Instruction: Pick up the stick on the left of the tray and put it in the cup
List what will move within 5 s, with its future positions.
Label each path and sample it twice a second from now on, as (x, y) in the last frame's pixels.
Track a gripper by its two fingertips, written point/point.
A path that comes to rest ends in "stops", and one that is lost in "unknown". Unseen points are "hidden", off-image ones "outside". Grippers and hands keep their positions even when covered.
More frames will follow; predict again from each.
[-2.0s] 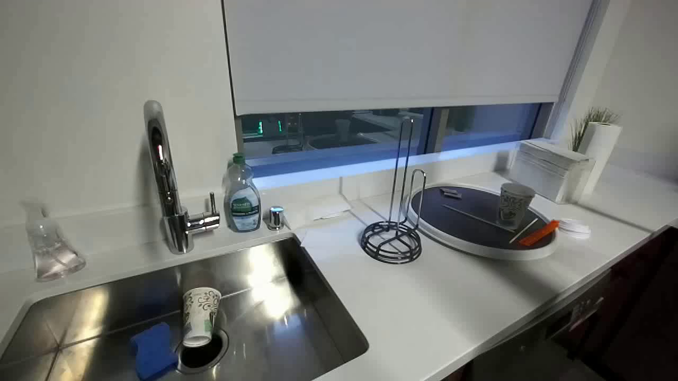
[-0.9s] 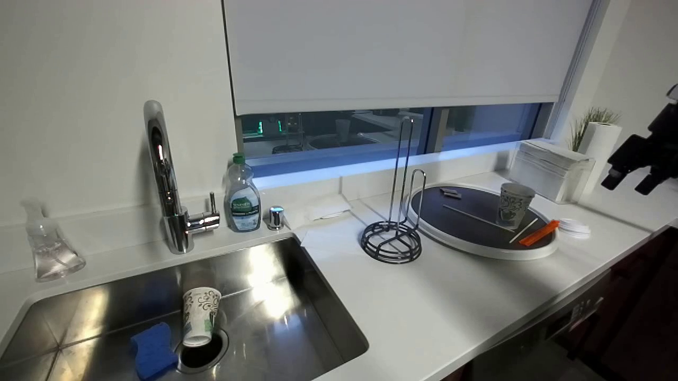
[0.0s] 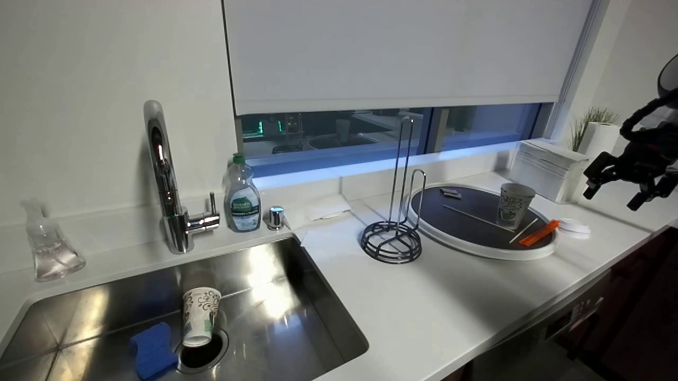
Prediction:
gripper: (628, 208)/(587, 199) (631, 210)/(587, 200) (611, 213)/(570, 204) (591, 212)/(554, 203) (602, 208)/(564, 201) (618, 197)/(582, 197) (572, 180)/(549, 182) (526, 183)/(507, 184) (524, 183)/(505, 185) (493, 190)/(479, 200) (476, 189)/(465, 202)

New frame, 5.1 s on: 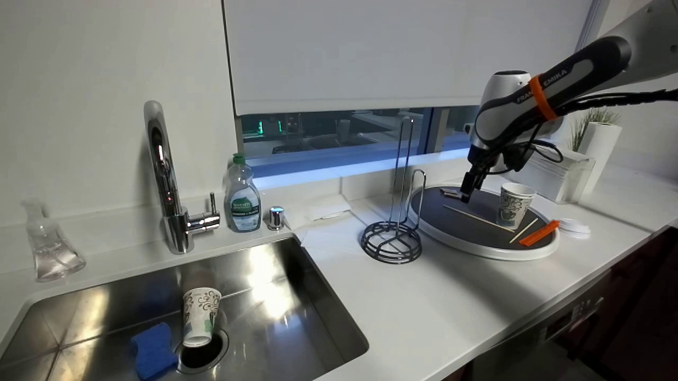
long wooden stick: (480, 219) (480, 219) (480, 219) (479, 219) (478, 219) (475, 218) (475, 215) (475, 198) (476, 178) (492, 168) (507, 157)
gripper: (476, 189)/(465, 201) (476, 187)/(465, 199) (473, 193)/(462, 205) (469, 201)/(457, 211) (461, 209)/(454, 214) (457, 211)/(456, 211) (458, 207)/(457, 208) (458, 188)/(458, 188) (461, 169)/(460, 169) (479, 154)/(478, 154) (499, 141)/(498, 141)

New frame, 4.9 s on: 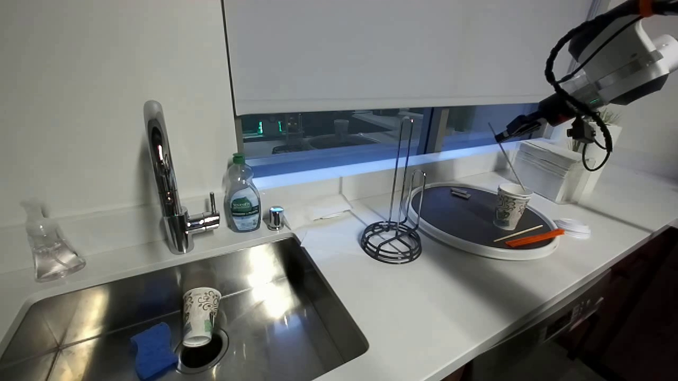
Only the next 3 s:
long wooden stick: (506, 158) (507, 156) (506, 156) (504, 160) (502, 173) (503, 187) (504, 187)
gripper: (497, 142)/(496, 142) (500, 139)/(499, 139) (497, 139)/(496, 139) (498, 143)/(497, 143) (497, 149)/(496, 149) (502, 149)/(494, 149) (515, 147)/(501, 147)

